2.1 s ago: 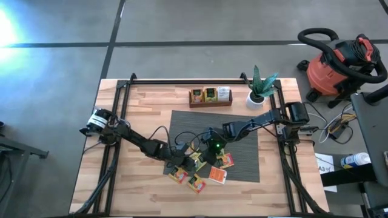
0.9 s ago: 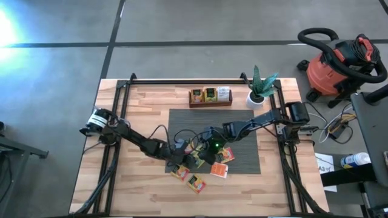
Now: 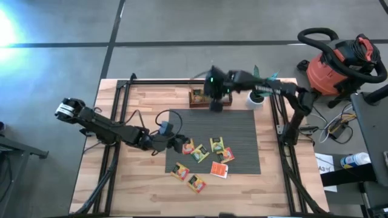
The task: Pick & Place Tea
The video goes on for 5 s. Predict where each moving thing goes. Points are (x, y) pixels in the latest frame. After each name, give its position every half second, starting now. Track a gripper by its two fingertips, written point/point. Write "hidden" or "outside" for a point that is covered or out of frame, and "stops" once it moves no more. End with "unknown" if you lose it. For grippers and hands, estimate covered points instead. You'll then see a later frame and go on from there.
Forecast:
robot's right gripper: (209, 97)/(209, 97) (215, 93)/(215, 93) (213, 98)/(213, 98) (212, 98)/(212, 98) (212, 99)/(213, 95) (212, 94)/(213, 90) (208, 105)/(208, 102) (214, 111)/(214, 109) (225, 116)/(225, 113) (229, 122)/(229, 120) (226, 146)/(226, 144)

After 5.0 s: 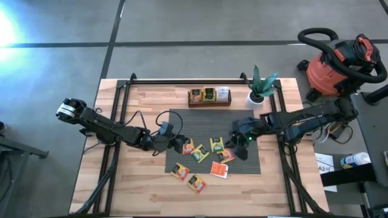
robot's left gripper: (184, 136)/(188, 138) (184, 136)/(188, 138) (184, 136)/(188, 138) (184, 136)/(188, 138) (185, 136)/(188, 137) (188, 141)/(191, 142) (191, 159)/(192, 160) (193, 160)/(193, 160) (196, 157)/(196, 157) stops
robot's right gripper: (226, 147)/(226, 145) (216, 142)/(216, 140) (209, 151)/(210, 150) (208, 157)/(210, 155) (211, 153)/(213, 151) (207, 147)/(209, 142) (207, 146)/(210, 142) (203, 146)/(206, 142) (203, 149)/(206, 146) (204, 152)/(206, 149) (206, 151)/(208, 148)

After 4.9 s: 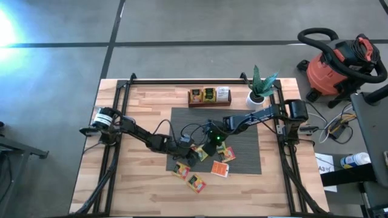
green tea bag: (201, 153) (201, 153) (201, 153) (199, 152) (204, 115) (210, 95) stops
robot's left gripper: (198, 155)/(198, 155) (197, 155)/(197, 155) (198, 154)/(198, 154) (199, 154)/(199, 154) (196, 146)/(196, 146) (195, 146)/(195, 146) (194, 138)/(194, 138) stops
robot's right gripper: (206, 151)/(208, 148) (207, 152)/(210, 149) (203, 153)/(205, 151) (203, 148)/(203, 148) (207, 115)/(207, 115) (214, 90)/(214, 90) (214, 94)/(214, 94) (212, 97)/(212, 97) (211, 93)/(211, 93) (211, 96)/(211, 96) (212, 98)/(212, 97)

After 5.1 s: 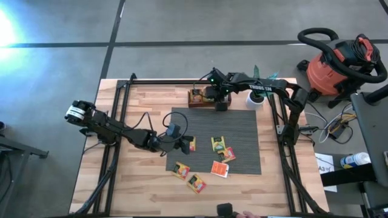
robot's left gripper: (193, 138)/(193, 138) (193, 139)/(193, 139) (193, 140)/(193, 140) (193, 140)/(193, 140) (191, 142)/(191, 142) (191, 143)/(191, 143) (191, 143)/(191, 143) (193, 142)/(193, 142) (207, 142)/(207, 142) (221, 149)/(221, 149) (217, 152)/(217, 152)
robot's right gripper: (213, 99)/(212, 97) (214, 99)/(213, 94) (215, 98)/(216, 94) (221, 127)/(221, 123) (226, 146)/(227, 142) (222, 147)/(222, 144) (220, 140)/(221, 137) (224, 136)/(225, 133) (223, 134)/(224, 131) (228, 139)/(230, 136) (222, 140)/(224, 137)

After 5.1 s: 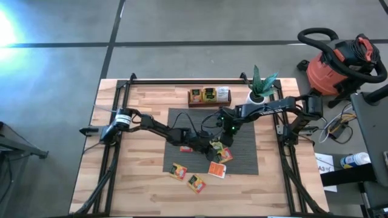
green tea bag: (216, 145) (216, 145) (215, 145) (215, 145) (215, 144) (214, 143) (214, 141) (213, 139) (210, 109) (210, 97) (210, 98)
robot's left gripper: (216, 152)/(217, 152) (216, 153)/(216, 153) (215, 152)/(215, 152) (215, 152)/(215, 152) (215, 152)/(215, 152) (214, 152)/(214, 152) (214, 152)/(214, 152) (215, 148)/(215, 148) (203, 125)/(203, 125) (195, 128)/(195, 128) (194, 128)/(194, 128)
robot's right gripper: (222, 141)/(224, 138) (219, 138)/(220, 135) (218, 144)/(219, 141) (215, 142)/(216, 139) (212, 139)/(213, 135) (214, 142)/(215, 139) (215, 146)/(215, 143) (214, 139)/(214, 139) (213, 106)/(213, 106) (210, 96)/(210, 96) (210, 97)/(210, 97)

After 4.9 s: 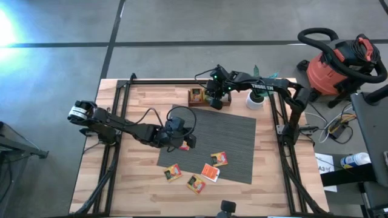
robot's left gripper: (194, 128)/(194, 128) (194, 128)/(194, 128) (193, 128)/(193, 128) (192, 129)/(192, 129) (192, 129)/(192, 129) (184, 143)/(184, 143) (182, 148)/(182, 148) (179, 145)/(179, 145) (180, 144)/(180, 144) stops
robot's right gripper: (210, 96)/(210, 96) (210, 99)/(210, 99) (214, 102)/(214, 102) (214, 104)/(215, 102) (217, 106)/(218, 104) (213, 118)/(213, 115) (200, 133)/(201, 131) (196, 137)/(198, 135) (193, 135)/(195, 132) (188, 138)/(191, 135) (187, 138)/(189, 136)

